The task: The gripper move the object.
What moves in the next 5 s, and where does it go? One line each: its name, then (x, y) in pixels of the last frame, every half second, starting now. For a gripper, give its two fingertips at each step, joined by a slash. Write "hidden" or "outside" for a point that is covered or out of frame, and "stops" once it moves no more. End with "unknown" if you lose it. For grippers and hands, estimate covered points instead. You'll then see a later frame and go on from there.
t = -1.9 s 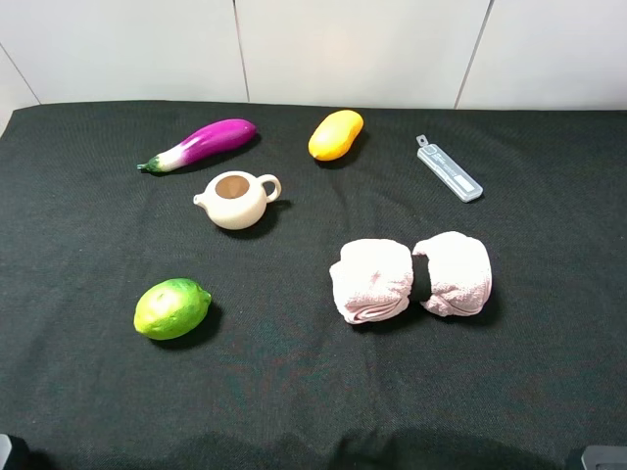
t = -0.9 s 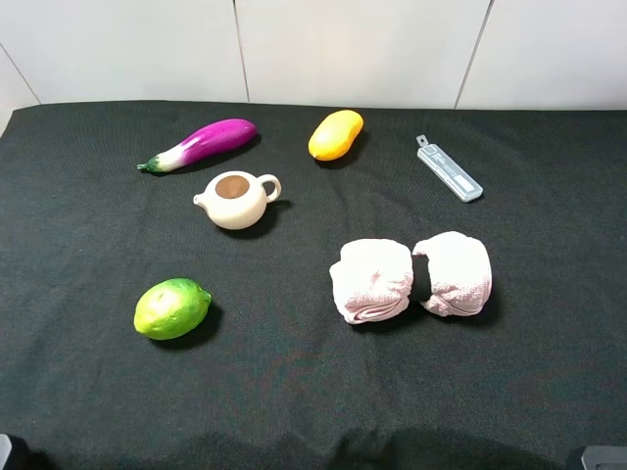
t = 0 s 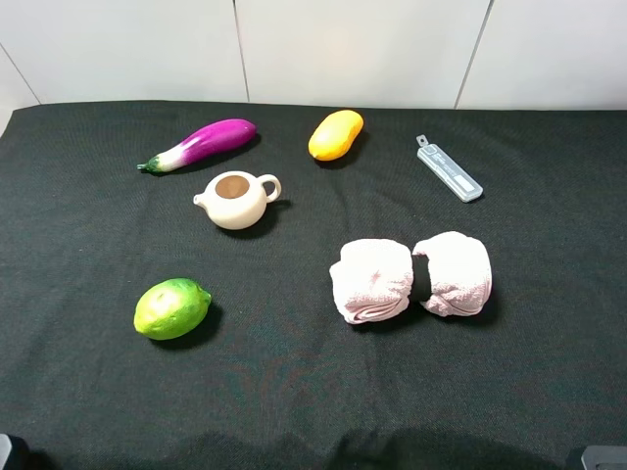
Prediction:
black robot gripper: outside outside outside outside (31, 134)/(26, 126) (58, 119)/(52, 112) (128, 115)/(120, 108) (187, 123)/(174, 109) (208, 134)/(191, 112) (208, 145)/(191, 121) (211, 156)/(195, 129)

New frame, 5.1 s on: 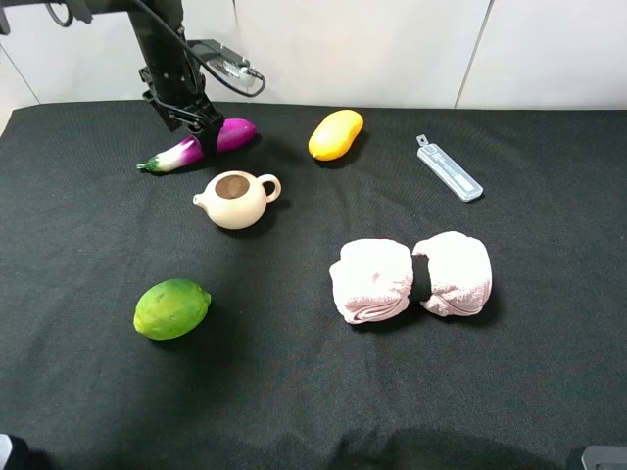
purple eggplant: (203, 144) (203, 144) (203, 144) (203, 144) (203, 144) (202, 144) (201, 143) (197, 134) (183, 111) (190, 73) (169, 68)
black robot gripper: (213, 159)/(196, 131) (215, 159)/(198, 132) (220, 155)/(203, 128) (220, 155)/(204, 128) (220, 157)/(204, 130) (218, 158)/(203, 132) (216, 156)/(202, 134) (212, 147)/(198, 125) (200, 126)/(185, 103) (209, 90)/(192, 64) (192, 86)/(170, 57)

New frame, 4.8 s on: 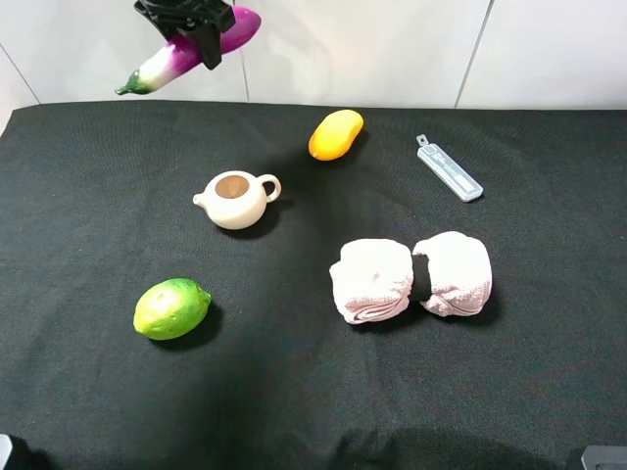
purple eggplant: (193, 50) (142, 87) (81, 141) (26, 199) (19, 257) (33, 272) (56, 273) (75, 278) (92, 286) (100, 290) (105, 287)
black robot gripper: (214, 68)/(195, 40) (169, 106)/(144, 74) (114, 161)/(85, 125) (65, 220)/(32, 183) (59, 269)/(24, 237) (75, 281)/(38, 253) (97, 282)/(61, 256) (113, 287)/(78, 262) (127, 292)/(93, 269) (132, 295)/(100, 272) (135, 291)/(104, 270)

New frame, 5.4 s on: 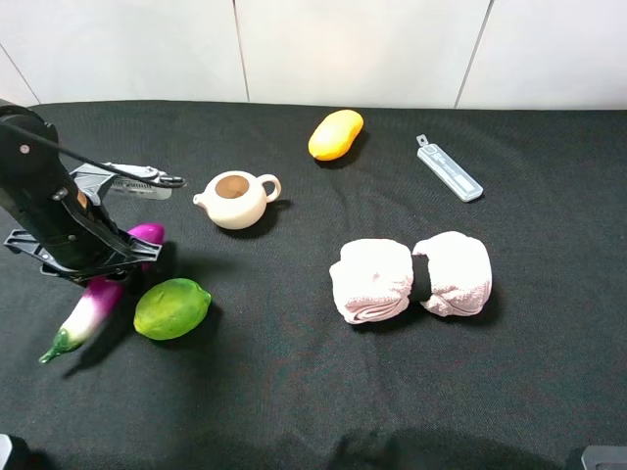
purple eggplant: (107, 288) (109, 287) (111, 283) (114, 280) (116, 278) (116, 279) (114, 277) (116, 283) (120, 285) (122, 282) (126, 282)
black robot gripper: (136, 290)/(103, 270) (138, 285)/(103, 269) (140, 282)/(105, 267) (142, 279)/(107, 264) (143, 277)/(109, 263) (143, 278)/(109, 263) (141, 276)/(107, 262) (143, 281)/(110, 267) (146, 283)/(113, 269) (148, 279)/(116, 265) (151, 279)/(114, 267)

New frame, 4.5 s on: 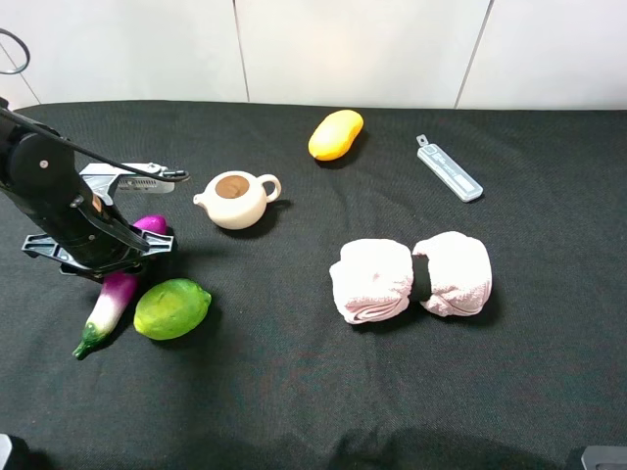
black robot gripper: (148, 279)/(116, 265) (152, 279)/(114, 267) (156, 279)/(111, 267) (160, 279)/(108, 266) (162, 278)/(108, 267) (164, 273)/(108, 264) (164, 254)/(103, 246) (144, 231)/(80, 222) (93, 210)/(29, 198) outside outside

